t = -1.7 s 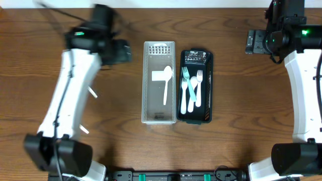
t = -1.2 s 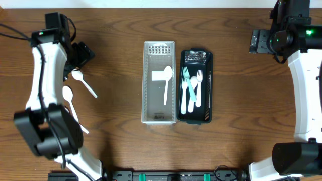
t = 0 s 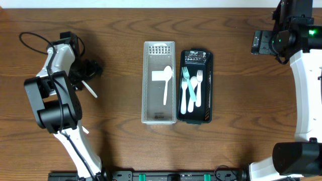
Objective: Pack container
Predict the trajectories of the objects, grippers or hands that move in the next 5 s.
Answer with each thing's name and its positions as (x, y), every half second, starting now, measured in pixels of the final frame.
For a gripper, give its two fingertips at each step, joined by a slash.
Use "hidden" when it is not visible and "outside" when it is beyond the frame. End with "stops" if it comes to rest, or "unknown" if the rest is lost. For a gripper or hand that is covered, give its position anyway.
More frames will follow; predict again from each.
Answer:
white plastic spoon: (84, 83) (86, 82) (87, 81) (103, 70) (134, 67) (157, 80) (159, 85) stops
robot's left gripper: (81, 89)/(99, 76) (85, 85)/(93, 79) (89, 82)/(89, 82) (93, 83)/(94, 83) (147, 61)/(147, 61) (152, 77)/(161, 78) (97, 65)/(115, 61) (60, 93)/(74, 82) (65, 104)/(79, 93) (71, 107)/(84, 97) (74, 104)/(81, 99)
robot's right gripper: (257, 44)/(284, 47) (257, 44)/(284, 48) (257, 45)/(284, 48) (257, 45)/(284, 48) (257, 44)/(284, 48) (257, 45)/(284, 48) (257, 45)/(284, 48) (256, 47)/(284, 50) (256, 49)/(284, 52) stops

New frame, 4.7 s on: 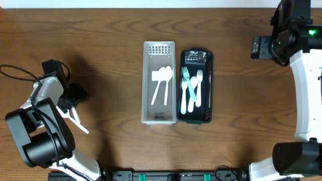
white plastic spoon: (72, 104) (76, 103) (84, 95) (127, 90) (153, 96) (158, 99) stops
white plastic spoon: (71, 119) (71, 119) (71, 119) (71, 119) (71, 119) (71, 119) (71, 119) (71, 119) (74, 116) (76, 115) (101, 80)
robot's left gripper: (71, 107)/(83, 97) (77, 103)/(79, 101) (79, 101)/(80, 101) (130, 81)/(130, 81) (154, 90)/(162, 92) (101, 69)/(117, 67) (55, 113)/(65, 100) (68, 122)/(78, 110) (72, 117)/(77, 110) (74, 114)/(75, 113) (100, 73)/(101, 73)

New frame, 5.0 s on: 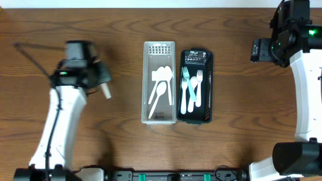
white plastic spoon: (101, 80) (153, 86) (162, 94) stops
robot's left gripper: (100, 73)/(101, 73) (155, 81)/(155, 81) (155, 87)/(166, 91) (105, 48)/(132, 48) (71, 45)/(98, 41) (76, 76)/(104, 73) (80, 95)/(108, 93) (84, 107)/(111, 105) (86, 114)/(112, 112) stops
robot's right gripper: (256, 54)/(284, 57) (254, 54)/(281, 57) (251, 61)/(278, 63) (252, 30)/(281, 34) (255, 26)/(284, 28) (259, 66)/(290, 71) (246, 110)/(275, 113) (242, 129)/(269, 131) (246, 118)/(276, 120) (235, 102)/(264, 99) (235, 102)/(264, 99)

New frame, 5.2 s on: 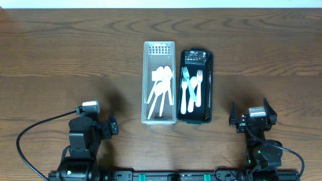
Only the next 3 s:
robot's left gripper: (86, 115)/(112, 113) (86, 116)/(112, 114) (72, 113)/(101, 109) (77, 103)/(105, 100) (79, 103)/(106, 101) stops

